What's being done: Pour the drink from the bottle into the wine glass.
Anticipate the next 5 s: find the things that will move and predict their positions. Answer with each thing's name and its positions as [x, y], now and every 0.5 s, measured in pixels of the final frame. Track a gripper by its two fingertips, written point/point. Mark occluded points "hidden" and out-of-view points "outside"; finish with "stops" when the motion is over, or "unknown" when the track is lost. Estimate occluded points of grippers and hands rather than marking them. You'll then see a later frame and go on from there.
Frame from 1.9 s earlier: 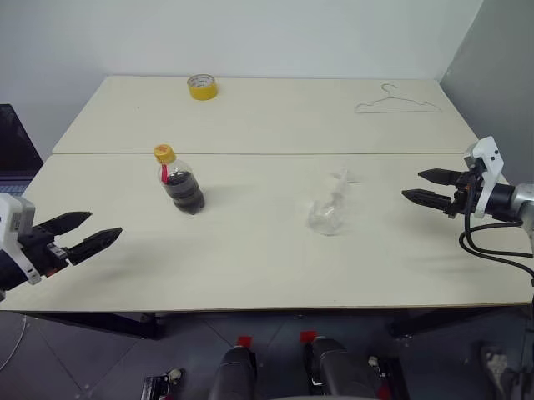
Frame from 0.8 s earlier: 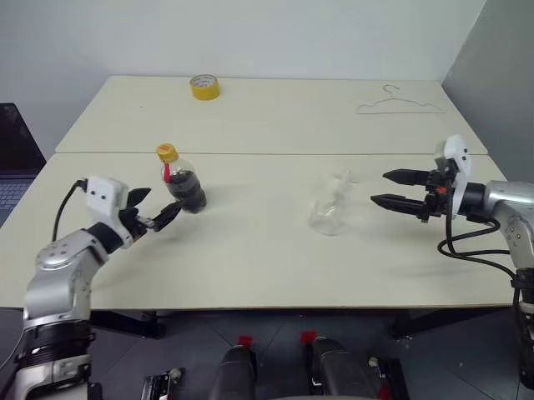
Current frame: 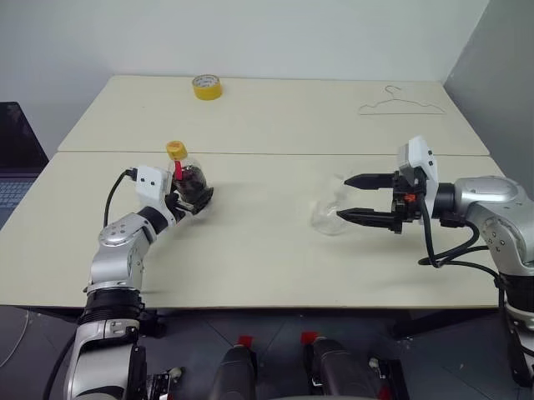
plastic bottle of dark drink: [189, 179] [193, 179] [202, 185] [248, 204] [270, 213] [276, 215] [282, 218] [282, 220] [283, 220] [283, 216] [282, 212]
yellow bottle cap: [176, 150] [180, 149] [188, 155] [242, 175] [267, 185] [275, 186] [280, 190] [280, 193] [281, 193] [282, 190] [282, 185]
left gripper: [178, 177]/[213, 188] [185, 176]/[220, 186] [197, 183]/[229, 192] [243, 202]/[271, 215] [264, 209]/[290, 223] [270, 212]/[297, 225] [275, 215]/[302, 229] [276, 218]/[302, 233] [278, 219]/[303, 234] [277, 215]/[303, 229] [276, 210]/[302, 223]
right gripper: [336, 213]/[344, 182] [323, 218]/[329, 185] [318, 218]/[324, 185] [288, 204]/[300, 172] [260, 195]/[279, 167] [259, 189]/[276, 168] [264, 195]/[270, 180] [264, 201]/[267, 184] [262, 198]/[271, 169] [268, 194]/[286, 167] [265, 189]/[290, 168]

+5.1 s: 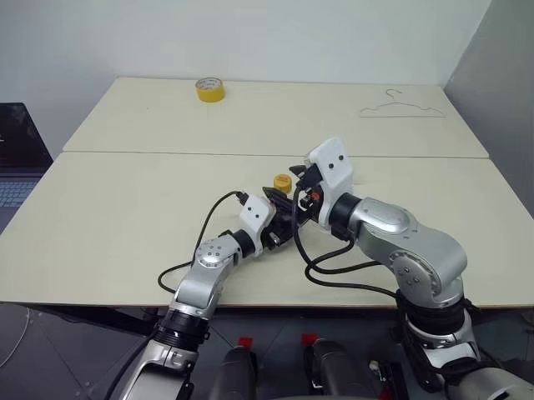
yellow bottle cap: [282, 183] [283, 182] [280, 181] [275, 185] [272, 192] [276, 191] [282, 187] [289, 178] [288, 175] [291, 175] [292, 174]
right gripper: [262, 188]/[289, 168] [271, 180]/[284, 171] [269, 180]/[281, 169] [265, 188]/[271, 174] [265, 198]/[264, 181] [271, 197]/[268, 178] [276, 194]/[282, 158] [268, 178]/[295, 152] [260, 176]/[289, 156] [262, 169]/[291, 151] [269, 170]/[299, 153]

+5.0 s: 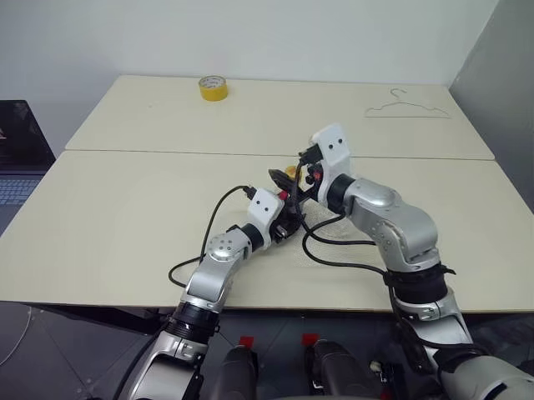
right gripper: [269, 170]/[299, 153] [275, 173]/[304, 155] [251, 169]/[281, 154] [258, 161]/[289, 147] [274, 164]/[304, 148] [281, 176]/[308, 157] [270, 170]/[298, 152] [259, 164]/[289, 148] [264, 168]/[295, 152] [274, 172]/[302, 154] [277, 173]/[302, 158]

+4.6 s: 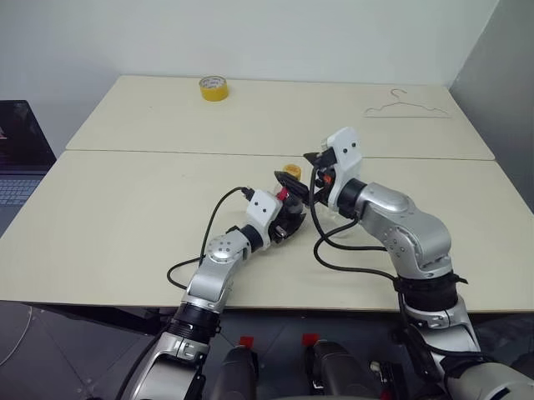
yellow bottle cap: [292, 173] [293, 173] [295, 173] [295, 171] [295, 172] [295, 173] [297, 172] [297, 172] [296, 175] [296, 175] [300, 163]
right gripper: [275, 172]/[304, 155] [277, 174]/[301, 159] [280, 176]/[299, 162] [282, 174]/[298, 163] [282, 175]/[298, 164] [282, 176]/[298, 164] [283, 175]/[299, 164] [284, 176]/[299, 164] [283, 180]/[297, 166] [282, 178]/[297, 166] [285, 166]/[301, 155]

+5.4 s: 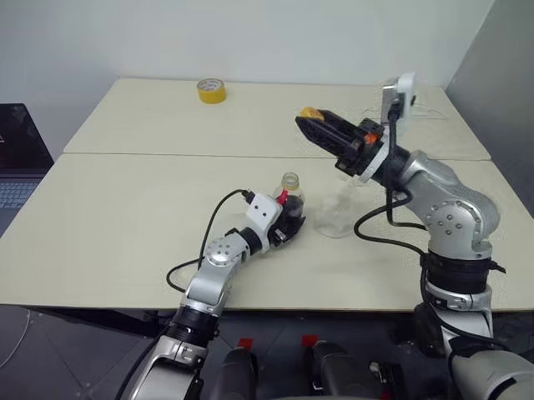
plastic bottle of dark drink: [289, 204] [287, 203] [218, 194] [146, 188] [134, 191] stops
yellow bottle cap: [311, 118] [346, 138] [383, 174] [403, 207] [411, 218] stops
left gripper: [279, 203]/[305, 217] [278, 203]/[305, 217] [210, 197]/[240, 204] [140, 193]/[173, 195] [128, 198]/[163, 199] [124, 206]/[166, 209] [113, 214]/[157, 217] [112, 227]/[156, 227] [149, 244]/[182, 252] [232, 215]/[257, 241] [240, 219]/[265, 245]
right gripper: [295, 118]/[314, 110] [332, 140]/[350, 132] [370, 175]/[386, 167] [390, 208]/[406, 199] [385, 212]/[412, 199] [374, 184]/[402, 165] [360, 191]/[370, 155] [351, 198]/[355, 162] [357, 204]/[350, 169] [346, 196]/[331, 165] [341, 194]/[329, 172]

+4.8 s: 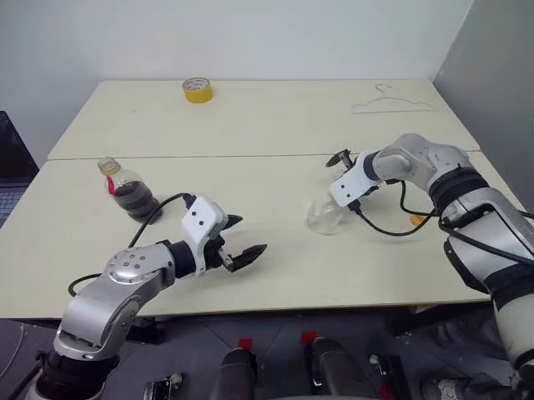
clear wine glass: [331, 205] [326, 202] [310, 185] [291, 178] [274, 188] [274, 196] stops
left gripper: [243, 218]/[267, 245] [237, 220]/[261, 246] [234, 220]/[258, 245] [232, 217]/[255, 242] [233, 218]/[256, 244] [232, 219]/[255, 246] [199, 218]/[224, 243] [165, 217]/[193, 241] [123, 208]/[158, 224] [115, 200]/[152, 214] [107, 193]/[147, 204]
right gripper: [341, 196]/[325, 166] [341, 190]/[335, 182] [313, 194]/[315, 187] [286, 202]/[294, 196] [271, 212]/[279, 206] [270, 218]/[280, 210] [309, 200]/[321, 179] [348, 181]/[362, 149] [355, 148]/[369, 106] [324, 157]/[330, 110] [292, 165]/[290, 113]

